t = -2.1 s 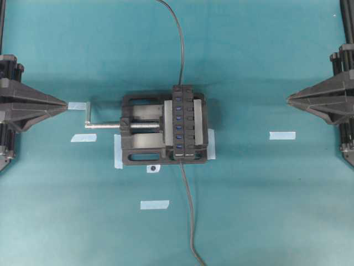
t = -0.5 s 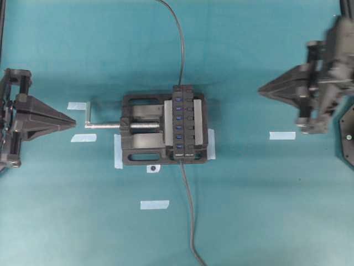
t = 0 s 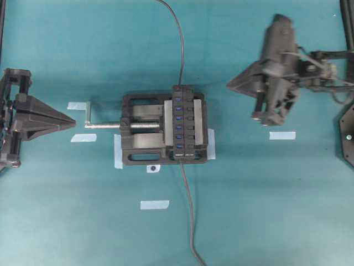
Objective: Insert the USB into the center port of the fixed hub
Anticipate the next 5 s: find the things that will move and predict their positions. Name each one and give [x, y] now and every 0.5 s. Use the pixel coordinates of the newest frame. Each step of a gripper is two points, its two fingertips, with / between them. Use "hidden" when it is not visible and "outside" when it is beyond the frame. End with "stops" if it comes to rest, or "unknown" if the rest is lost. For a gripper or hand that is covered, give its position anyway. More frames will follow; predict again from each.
black USB plug with cable: [178, 88] [178, 88] [178, 88] [178, 88] [178, 88] [178, 88] [178, 88] [177, 85] [177, 85] [177, 92] [178, 101]
robot's right gripper: [231, 86]/[231, 86] [206, 85]/[206, 85] [192, 84]/[192, 83] [185, 101]/[191, 71] [179, 101]/[185, 74] [177, 96]/[181, 79] [179, 88]/[180, 85] [177, 85]/[177, 82] [179, 85]/[179, 81] [176, 97]/[177, 93] [176, 104]/[177, 100]

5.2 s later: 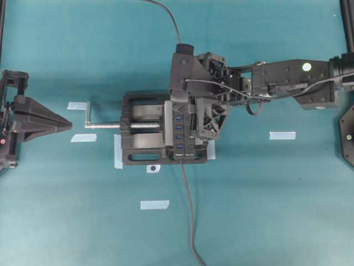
black USB plug with cable: [178, 104] [178, 108] [178, 111] [178, 112] stops
robot's right gripper: [177, 105]/[178, 102] [175, 108]/[176, 104] [178, 112]/[178, 108] [177, 113]/[178, 109] [179, 116]/[179, 112] [179, 117]/[179, 113] [183, 114]/[184, 111] stops

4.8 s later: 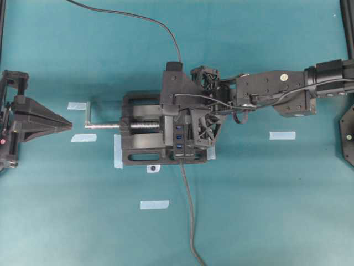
robot's right gripper: [183, 116]/[184, 113] [183, 117]/[184, 114] [180, 125]/[182, 106] [180, 128]/[183, 101] [181, 127]/[185, 99] [185, 125]/[189, 96] [194, 123]/[197, 93] [207, 122]/[210, 92] [214, 122]/[216, 92] [218, 124]/[220, 93] [218, 124]/[220, 93]

